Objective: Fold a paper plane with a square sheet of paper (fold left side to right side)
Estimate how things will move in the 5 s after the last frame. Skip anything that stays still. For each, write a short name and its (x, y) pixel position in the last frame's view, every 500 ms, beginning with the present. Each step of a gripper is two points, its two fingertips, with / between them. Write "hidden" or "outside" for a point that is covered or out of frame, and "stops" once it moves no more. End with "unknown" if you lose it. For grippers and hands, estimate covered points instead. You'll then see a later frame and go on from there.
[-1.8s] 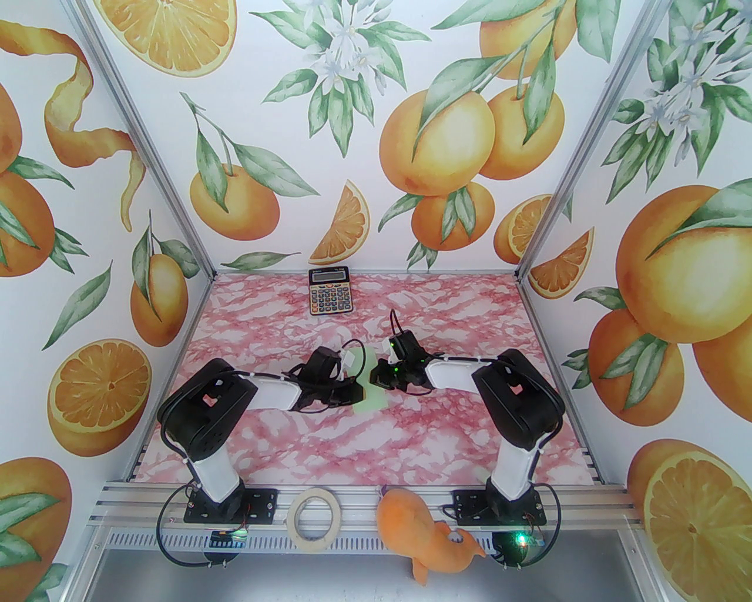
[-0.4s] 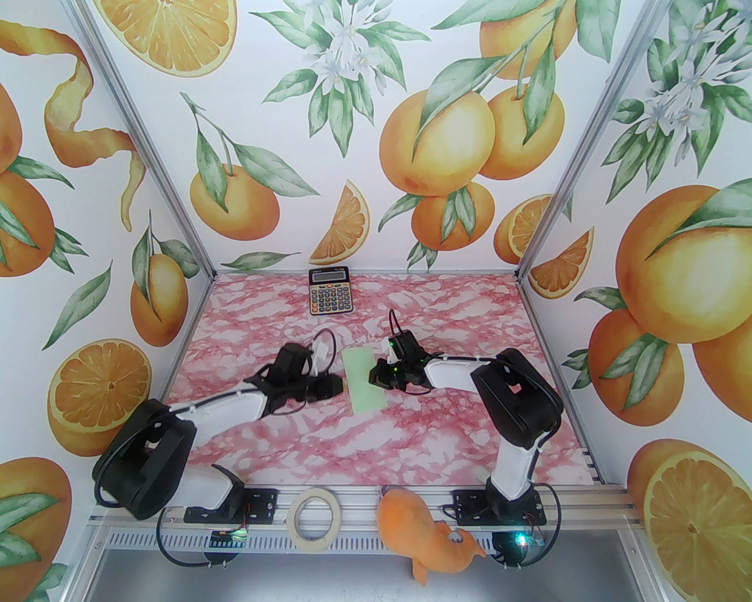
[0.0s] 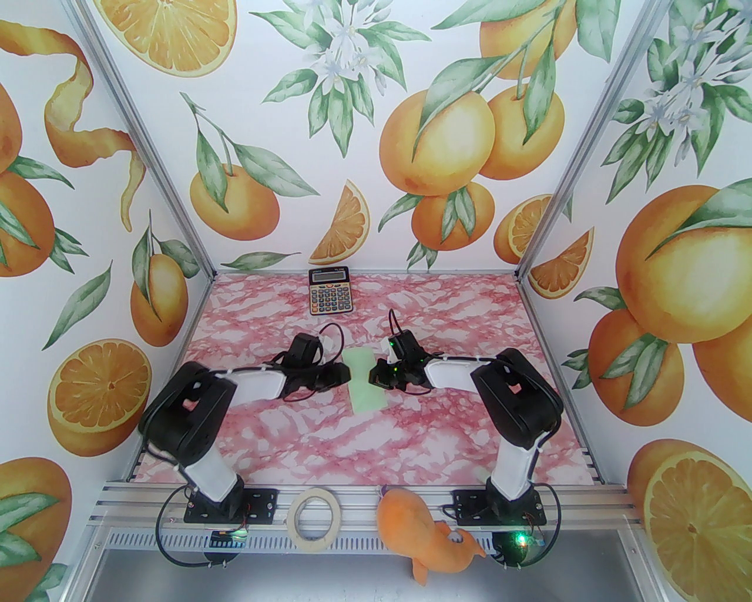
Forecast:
light green paper sheet: (365, 380) (365, 380) (365, 380) (365, 379) (351, 372) (316, 356) (330, 365) (344, 373) (355, 380) stops
left gripper: (349, 377)/(349, 374) (349, 365)/(349, 361) (356, 368)/(356, 365) (362, 381)/(362, 378) (350, 383)/(350, 379) (328, 368)/(328, 363) (339, 376)/(339, 371) (350, 383)/(350, 378) (354, 390)/(355, 385) (339, 393)/(339, 388) (345, 390)/(345, 386)
right gripper: (370, 377)/(370, 381) (370, 377)/(370, 381) (370, 377)/(370, 381) (371, 378)/(371, 381) (380, 370)/(380, 374) (402, 348)/(403, 354) (400, 356)/(401, 362) (398, 365)/(399, 371) (390, 374)/(391, 380) (365, 386)/(365, 389) (365, 387)/(365, 390)

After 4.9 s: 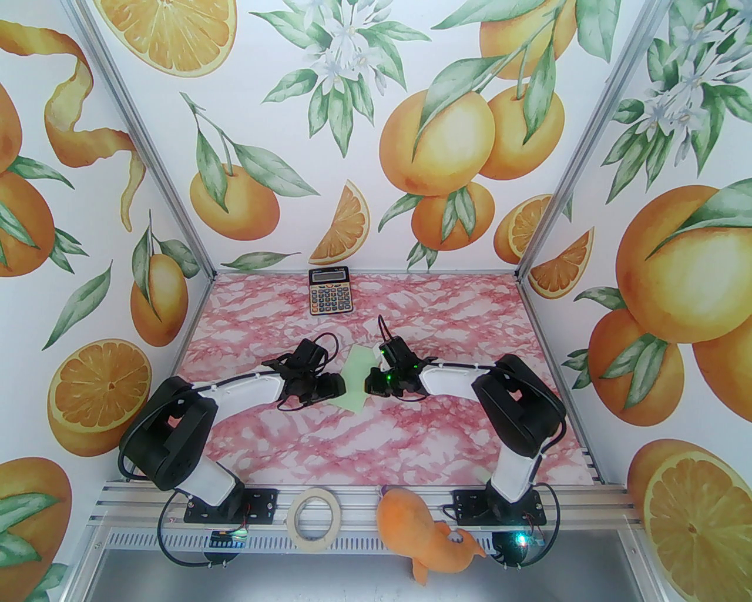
left gripper: (344, 392)/(344, 387) (350, 385)/(350, 380) (356, 379)/(355, 374) (356, 378)/(355, 374) (355, 382)/(354, 377) (353, 385)/(353, 381) (351, 389)/(351, 384) (347, 388)/(347, 383) (345, 392)/(345, 387) (350, 393)/(350, 388) (352, 388)/(352, 383)

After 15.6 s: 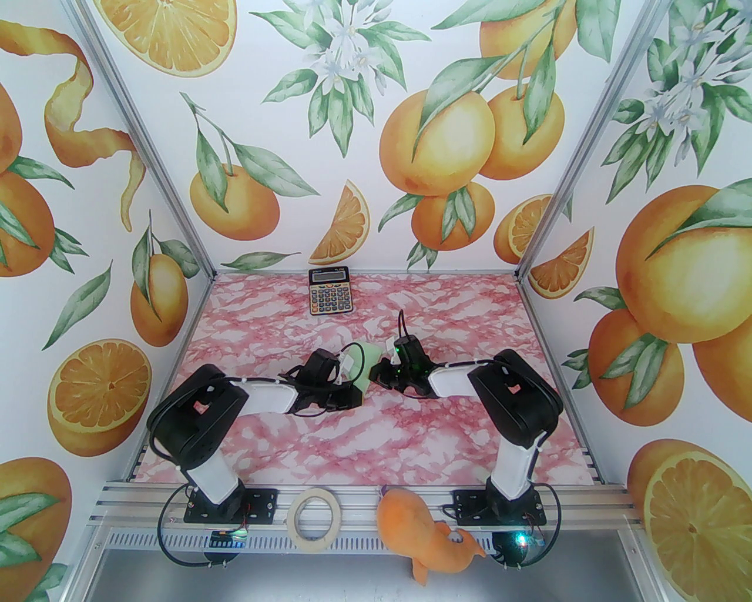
left gripper: (361, 403)/(361, 399) (361, 381)/(361, 377) (359, 381)/(359, 377) (357, 383)/(357, 378) (356, 379)/(356, 375) stops
right gripper: (370, 375)/(370, 380) (370, 375)/(370, 380) (370, 375)/(370, 380) (370, 375)/(370, 380) (370, 375)/(370, 380) (370, 375)/(370, 380) (370, 374)/(370, 379) (368, 373)/(368, 378) (358, 383)/(359, 388) (352, 391)/(353, 396) (356, 395)/(357, 400)

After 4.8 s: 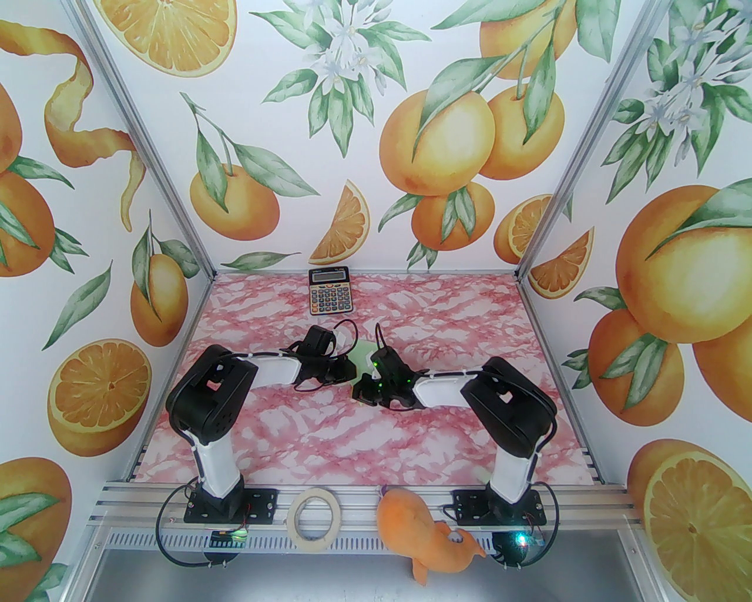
left gripper: (355, 375)/(355, 370) (356, 376)/(356, 372) (356, 376)/(356, 372) (356, 376)/(356, 372) (356, 376)/(356, 372) (353, 367)/(353, 362) (344, 354)/(344, 349) (346, 358)/(346, 353) (350, 362)/(350, 357) (354, 365)/(354, 360) (355, 368)/(355, 363)
right gripper: (354, 393)/(355, 397) (360, 400)/(361, 404) (364, 400)/(365, 404) (359, 392)/(360, 397) (357, 390)/(358, 395) (357, 390)/(358, 395) (357, 390)/(358, 395) (364, 380)/(365, 385) (368, 375)/(370, 380) stops

